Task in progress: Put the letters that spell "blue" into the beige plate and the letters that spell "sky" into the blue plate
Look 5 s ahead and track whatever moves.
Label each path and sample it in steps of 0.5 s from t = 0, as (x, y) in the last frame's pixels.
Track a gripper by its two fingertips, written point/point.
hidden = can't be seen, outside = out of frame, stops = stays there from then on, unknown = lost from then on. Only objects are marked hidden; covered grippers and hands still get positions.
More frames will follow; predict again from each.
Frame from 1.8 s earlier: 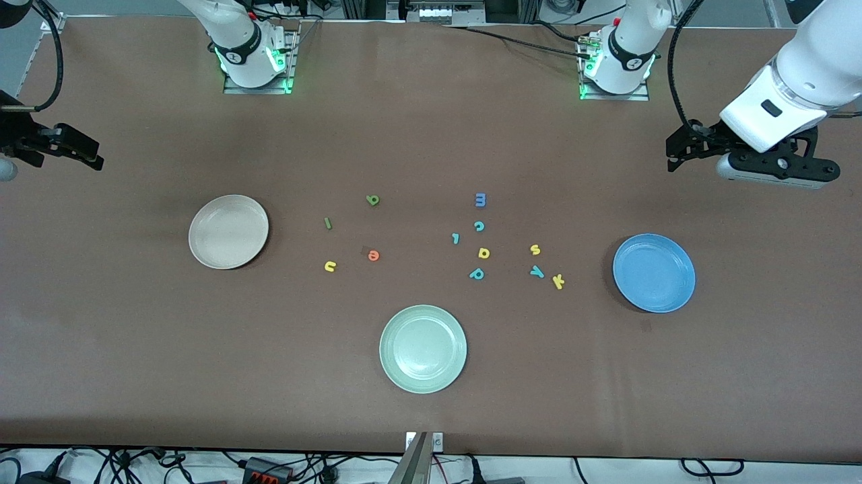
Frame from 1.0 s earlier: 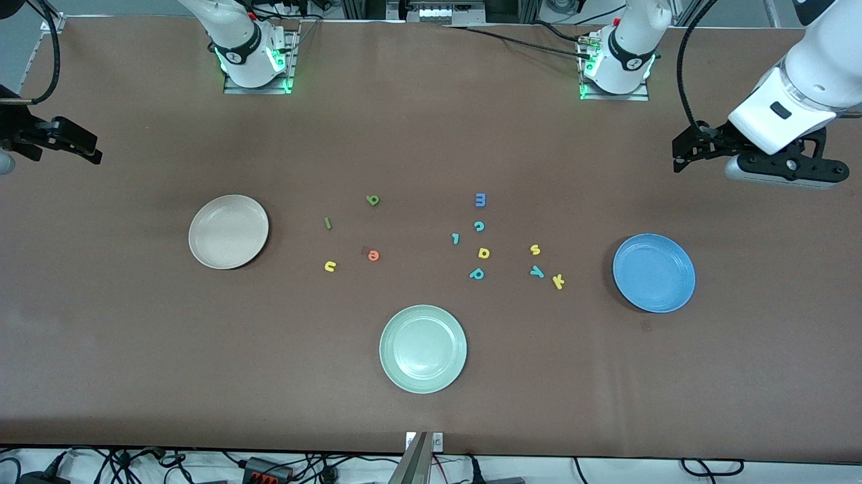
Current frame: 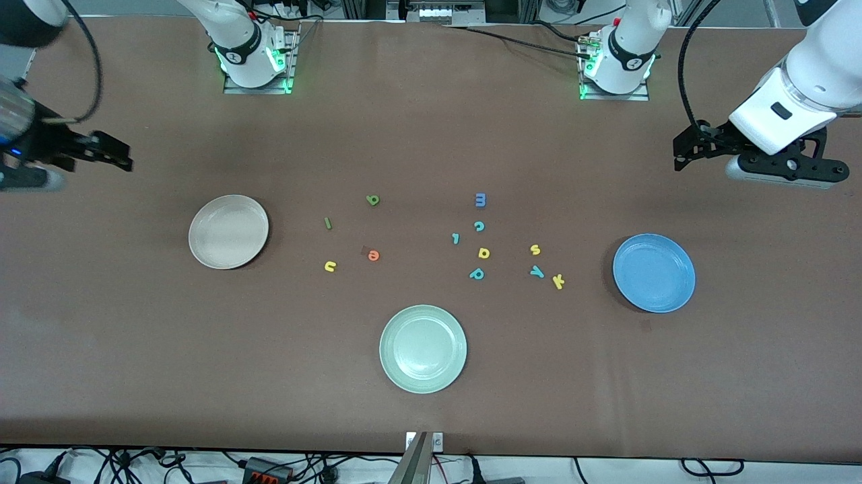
robot's left gripper: (677, 167)/(732, 173) (677, 167)/(732, 173) (678, 167)/(732, 174) (659, 178)/(710, 184) (631, 216)/(676, 222) (575, 265)/(614, 260) (553, 271)/(588, 264) (554, 280)/(588, 272) (550, 293)/(583, 282) (549, 290)/(577, 279) (550, 286)/(569, 278)
robot's right gripper: (75, 167)/(128, 167) (183, 214)/(227, 206) (249, 221)/(288, 214) (272, 219)/(309, 214) (298, 219)/(329, 214) (312, 220)/(335, 216) (318, 221)/(337, 217) (320, 223)/(335, 221) (323, 223)/(332, 222) (326, 224)/(329, 223) (282, 231)/(285, 230)

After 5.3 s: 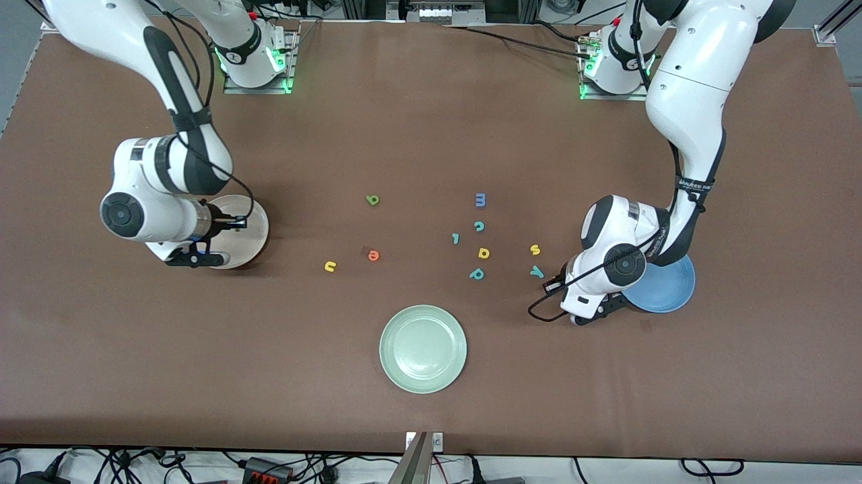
robot's left gripper: (551, 284)/(564, 278) (553, 283)/(561, 279) (599, 286)/(608, 284) (657, 289)/(666, 288) (628, 289)/(658, 287) (547, 278)/(582, 267) (532, 277)/(563, 267) (531, 276)/(553, 269) (529, 274)/(547, 269) (533, 274)/(542, 271) (586, 274)/(595, 272)
robot's right gripper: (235, 224)/(238, 224) (217, 226)/(232, 227) (268, 228)/(303, 218) (346, 214)/(377, 197) (367, 208)/(394, 189) (364, 205)/(385, 191) (369, 202)/(379, 196) (363, 207)/(372, 202) (282, 227)/(293, 224) (240, 225)/(250, 223) (240, 230)/(255, 228)

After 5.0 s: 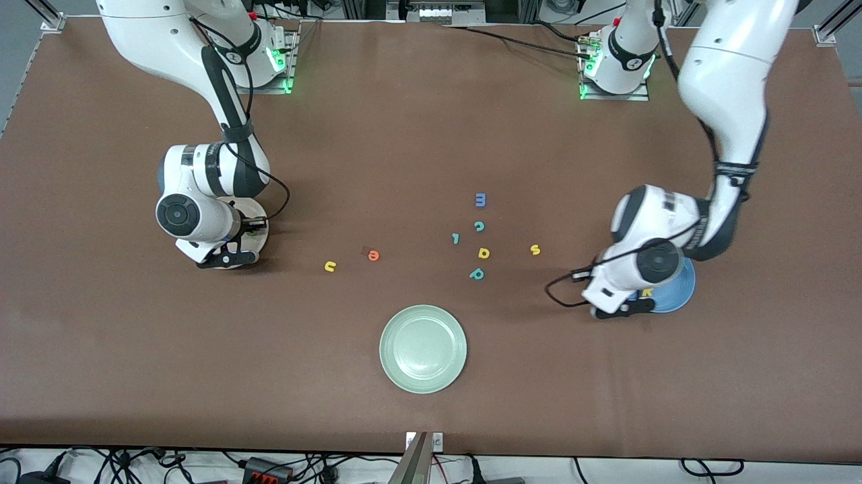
robot's left gripper: (585, 274)/(595, 272) (645, 271)/(656, 270) (610, 258)/(645, 259) (533, 241)/(569, 236) (521, 251)/(554, 244) (525, 253)/(547, 248) (530, 251)/(538, 250) (577, 256)/(585, 254) (647, 261)/(656, 260) (616, 264)/(646, 263) (657, 270)/(704, 274)
robot's right gripper: (240, 229)/(255, 228) (259, 245)/(295, 237) (290, 258)/(326, 257) (317, 258)/(350, 265) (317, 261)/(349, 268) (323, 263)/(342, 268) (326, 266)/(335, 267) (312, 264)/(322, 266) (249, 238)/(259, 239) (226, 231)/(235, 231) (217, 240)/(241, 241)

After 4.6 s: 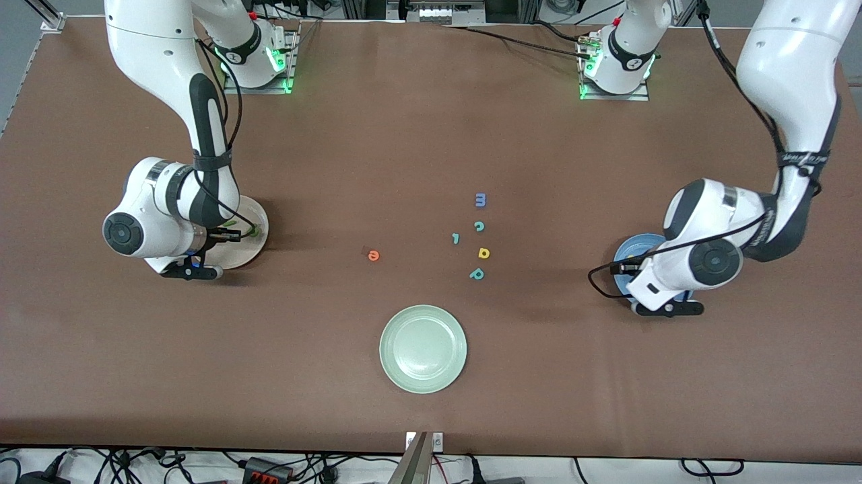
robot's left gripper: (620, 269)/(658, 268) (668, 255)/(718, 260) (710, 218)/(765, 228) (701, 200)/(756, 208) (715, 197)/(770, 204) stops
robot's right gripper: (225, 235)/(235, 235) (220, 243)/(251, 244) (294, 247)/(330, 247) (349, 244)/(382, 253) (361, 248)/(386, 255) (363, 250)/(381, 256) (366, 252)/(379, 256) (364, 256)/(374, 258) (319, 250)/(329, 252) (238, 236)/(249, 235) (213, 234)/(223, 232)

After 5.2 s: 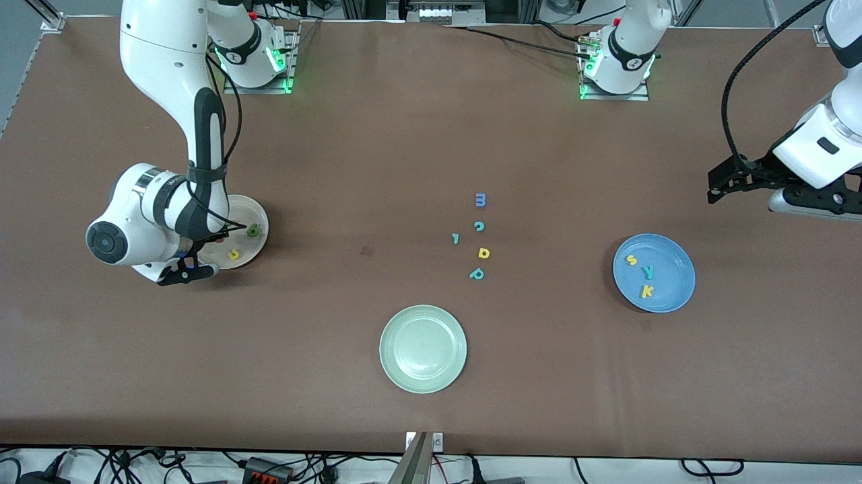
robot's right gripper: (213, 236)/(223, 234) (205, 240)/(222, 236) (196, 248)/(230, 239) (194, 260)/(229, 249) (193, 256)/(232, 250) (153, 240)/(196, 242) (60, 226)/(108, 232) (8, 196)/(64, 203) (32, 184)/(85, 188) (46, 165)/(98, 168) (44, 164)/(97, 168)

